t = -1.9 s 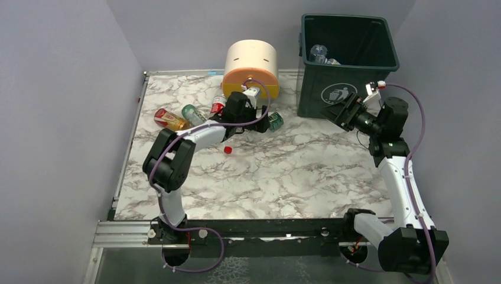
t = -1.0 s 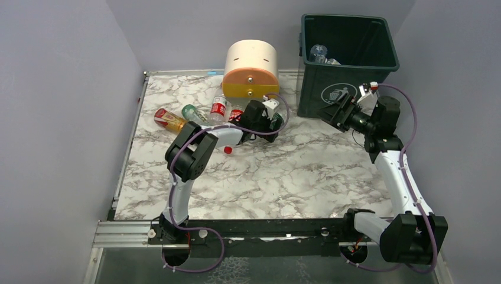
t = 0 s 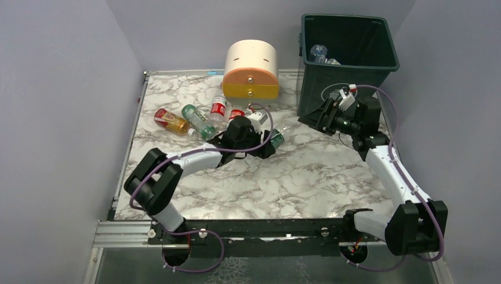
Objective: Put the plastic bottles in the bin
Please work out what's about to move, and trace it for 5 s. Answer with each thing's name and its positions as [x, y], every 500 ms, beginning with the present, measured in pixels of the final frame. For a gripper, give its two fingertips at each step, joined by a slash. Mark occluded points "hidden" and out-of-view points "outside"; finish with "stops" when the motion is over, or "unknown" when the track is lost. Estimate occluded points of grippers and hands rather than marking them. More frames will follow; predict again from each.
clear bottle with dark green label: [272, 143] [268, 144] [267, 147] [267, 148] [269, 148] [270, 148] [270, 148] [270, 140] [272, 116] [299, 78] [339, 40]
robot's left gripper: [263, 146]/[275, 151] [261, 148]/[273, 153] [258, 153]/[269, 158] [259, 154]/[270, 159] [261, 153]/[273, 159] [259, 152]/[274, 159] [257, 149]/[274, 157] [255, 140]/[271, 148] [249, 137]/[265, 145] [246, 138]/[262, 146] [247, 143]/[264, 150]
robot's right gripper: [300, 119]/[310, 124] [287, 119]/[298, 125] [281, 126]/[290, 133] [274, 132]/[282, 138] [274, 135]/[279, 140] [275, 136]/[280, 140] [275, 137]/[281, 141] [276, 130]/[282, 133] [278, 113]/[284, 115] [314, 53]/[320, 57] [363, 28]/[367, 36]

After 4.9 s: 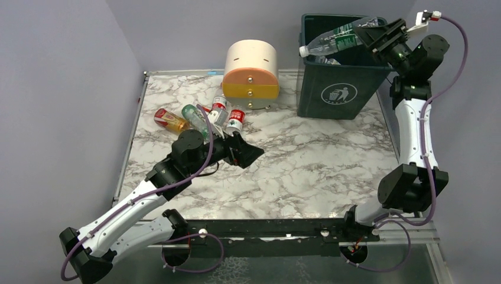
clear bottle with dark green label: [339, 38] [338, 49] [337, 59] [335, 62] stops
robot's left gripper: [247, 143]/[264, 150] [249, 144]/[266, 151] [251, 143]/[268, 150] [252, 143]/[270, 150] [252, 144]/[270, 151] [249, 148]/[267, 154] [248, 153]/[267, 158] [249, 152]/[268, 157] [237, 134]/[257, 139] [227, 127]/[248, 131] [225, 125]/[245, 128]
robot's right gripper: [356, 29]/[360, 36] [370, 22]/[375, 31] [371, 16]/[380, 30] [364, 25]/[373, 38] [331, 63]/[339, 67] [317, 100]/[325, 103] [310, 114]/[319, 118] [308, 117]/[316, 121] [304, 117]/[312, 122] stops

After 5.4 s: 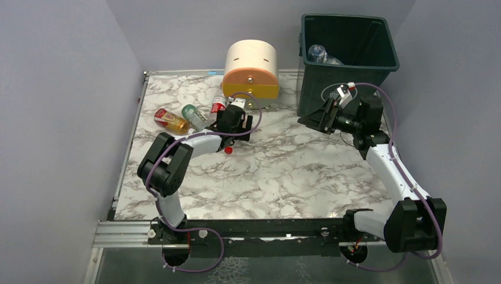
clear bottle with red label and cap: [236, 127] [237, 127] [245, 133] [254, 139] [257, 141] [260, 142] [261, 143] [263, 146] [266, 149] [267, 148] [268, 135]
robot's left gripper: [227, 128]/[246, 132] [230, 129]/[244, 131] [233, 128]/[247, 129] [247, 140]/[259, 143] [251, 143]/[263, 147] [253, 143]/[265, 147] [255, 143]/[266, 147] [258, 146]/[269, 149] [262, 148]/[273, 152] [256, 147]/[274, 153] [245, 141]/[264, 148]
robot's right gripper: [299, 120]/[306, 124] [297, 121]/[305, 125] [296, 121]/[304, 125] [295, 124]/[302, 128] [289, 128]/[295, 132] [279, 131]/[286, 135] [272, 133]/[279, 137] [266, 133]/[274, 138] [263, 132]/[270, 136] [264, 132]/[270, 135] [265, 121]/[271, 122]

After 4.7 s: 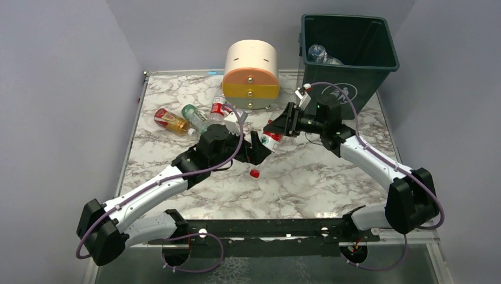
clear bottle with red label and cap: [267, 146] [269, 127] [302, 94] [334, 60] [354, 41] [359, 32] [361, 57] [361, 64] stops
robot's left gripper: [252, 144]/[271, 151] [242, 142]/[261, 149] [240, 144]/[259, 151] [241, 145]/[260, 151] [244, 145]/[262, 151] [245, 144]/[264, 150] [247, 143]/[266, 149] [239, 136]/[261, 141] [212, 119]/[235, 121] [203, 113]/[225, 116] [207, 111]/[227, 115]
robot's right gripper: [264, 128]/[270, 130] [265, 111]/[272, 111] [291, 71]/[299, 72] [334, 38]/[340, 42] [366, 24]/[370, 30] [368, 16]/[371, 24] [366, 14]/[372, 27] [356, 19]/[362, 29] [326, 59]/[332, 63] [317, 82]/[323, 85] [315, 89]/[322, 91]

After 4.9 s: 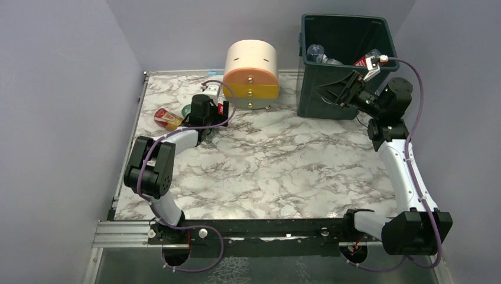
clear bottle with red and white label: [218, 105] [219, 106] [221, 108] [223, 111] [242, 127] [240, 126] [244, 128] [253, 130] [262, 134] [270, 138] [273, 140]
cream cylindrical drawer box: [250, 74] [250, 74] [253, 74] [256, 75] [267, 78] stops
robot's left gripper: [206, 111]/[226, 115] [208, 114]/[227, 116] [212, 116]/[226, 117] [212, 119]/[226, 118] [231, 141]/[244, 141] [228, 143]/[242, 144] [231, 142]/[244, 144] [242, 143]/[254, 145] [253, 144]/[263, 147] [259, 149]/[268, 153] [260, 149]/[269, 153]
robot's right gripper: [315, 88]/[322, 90] [314, 92]/[321, 95] [314, 93]/[321, 95] [313, 96]/[321, 98] [308, 102]/[315, 104] [306, 105]/[313, 107] [301, 110]/[308, 114] [285, 120]/[292, 123] [280, 120]/[287, 124] [277, 119]/[283, 124] [277, 120]/[281, 124]

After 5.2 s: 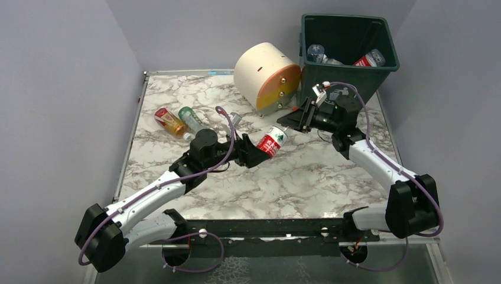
clear bottle with red and white label: [273, 140] [275, 139] [276, 137] [284, 107] [308, 71] [355, 41] [361, 33] [361, 33] [358, 58] stops
robot's left gripper: [260, 149]/[269, 154] [258, 148]/[272, 154] [252, 138]/[268, 145] [236, 132]/[256, 139] [231, 136]/[251, 142] [229, 136]/[250, 142] [229, 138]/[250, 144] [230, 143]/[250, 148] [230, 143]/[250, 148] [229, 143]/[249, 148] [226, 146]/[246, 146]
robot's right gripper: [277, 121]/[281, 123] [278, 121]/[282, 123] [281, 116]/[285, 118] [286, 94]/[293, 94] [320, 48]/[329, 49] [375, 23]/[381, 30] [376, 18]/[380, 27] [377, 10]/[383, 21] [367, 9]/[376, 22] [363, 11]/[372, 22] [328, 61]/[337, 63]

